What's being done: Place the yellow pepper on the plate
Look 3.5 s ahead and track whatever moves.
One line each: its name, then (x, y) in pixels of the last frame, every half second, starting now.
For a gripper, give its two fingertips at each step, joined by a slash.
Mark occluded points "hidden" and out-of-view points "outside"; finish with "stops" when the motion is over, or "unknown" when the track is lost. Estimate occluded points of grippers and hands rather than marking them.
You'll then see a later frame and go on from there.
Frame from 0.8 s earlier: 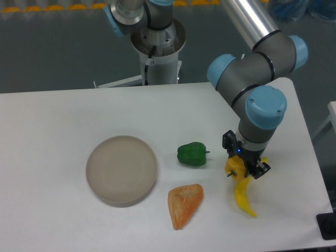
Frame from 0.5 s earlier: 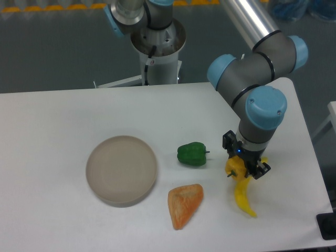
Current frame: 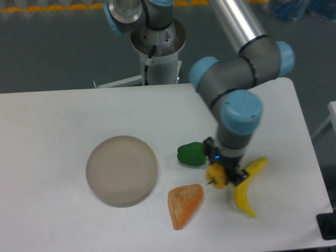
yellow pepper: (220, 173) (163, 169) (116, 164) (111, 160) stops
gripper: (223, 177)/(218, 172) (143, 182)/(137, 174) (113, 170)/(107, 160) (119, 173)/(104, 150) (158, 186)/(138, 164) (229, 179)/(206, 159) (238, 182)/(217, 160) (239, 182)/(218, 160)

